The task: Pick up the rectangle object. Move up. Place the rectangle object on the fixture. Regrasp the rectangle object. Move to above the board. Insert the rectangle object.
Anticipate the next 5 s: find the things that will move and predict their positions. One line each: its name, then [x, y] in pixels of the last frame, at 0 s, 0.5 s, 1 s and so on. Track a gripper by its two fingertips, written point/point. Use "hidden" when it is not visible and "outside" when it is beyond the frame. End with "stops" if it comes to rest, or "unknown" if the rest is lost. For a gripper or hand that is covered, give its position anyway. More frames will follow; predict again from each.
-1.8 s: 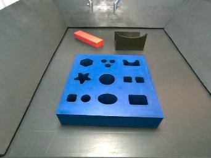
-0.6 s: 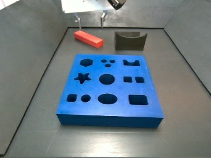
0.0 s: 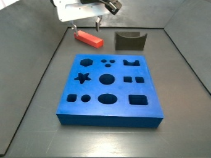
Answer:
red rectangular block: [89, 39] [89, 39] [89, 39] [89, 39] [89, 39] [90, 40] [90, 39] [91, 38] [90, 32] [90, 24] [90, 16]
gripper: [97, 32]/[79, 36] [100, 33]/[83, 37] [101, 36]/[84, 40] [100, 39]/[83, 43] [100, 41]/[83, 45] [95, 43]/[88, 45] [95, 42]/[88, 44] [96, 42]/[88, 44] [96, 35]/[88, 37] [96, 28]/[88, 30] [96, 20]/[88, 22]

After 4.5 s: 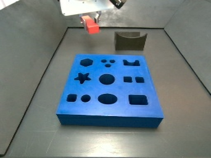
red rectangular block: [90, 24] [90, 16] [90, 7] [91, 1] [97, 5] [104, 8] [111, 8] [116, 6] [122, 5] [128, 4] [131, 7]
gripper: [96, 28]/[88, 30] [96, 20]/[88, 22] [96, 11]/[87, 12] [96, 3]/[86, 4] [103, 10]/[93, 10] [111, 14]/[100, 14] [118, 14]/[107, 14] [126, 7]/[115, 8] [131, 6]/[120, 7] [136, 6]/[125, 7] [140, 6]/[129, 6]

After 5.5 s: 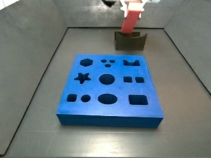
red rectangular block: [132, 18] [131, 23] [131, 29] [131, 33] stops
gripper: [139, 19]/[128, 19] [137, 33]/[127, 33] [145, 26]/[123, 26] [149, 8]/[124, 7] outside outside outside outside outside outside outside

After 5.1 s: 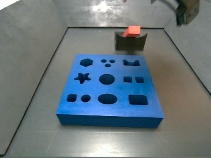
red rectangular block: [131, 33] [131, 33] [131, 33] [128, 31] [123, 18] [116, 7] [111, 1] hidden hidden hidden hidden
gripper: [150, 3]/[126, 1] [146, 21]/[124, 20] [143, 34]/[123, 34] [136, 36]/[127, 36] [129, 23]/[119, 22] [124, 6]/[114, 6] outside outside outside outside outside

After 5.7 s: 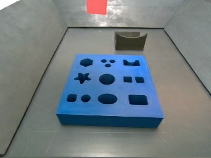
red rectangular block: [97, 2] [99, 3] [111, 6] [126, 14] [134, 28] [143, 42] [146, 52] [145, 61] [145, 69] stops
gripper: outside outside outside outside [161, 12]/[133, 15] [159, 40]/[134, 41] [159, 56]/[135, 57] [158, 66]/[136, 67] [157, 70]/[135, 71] stops

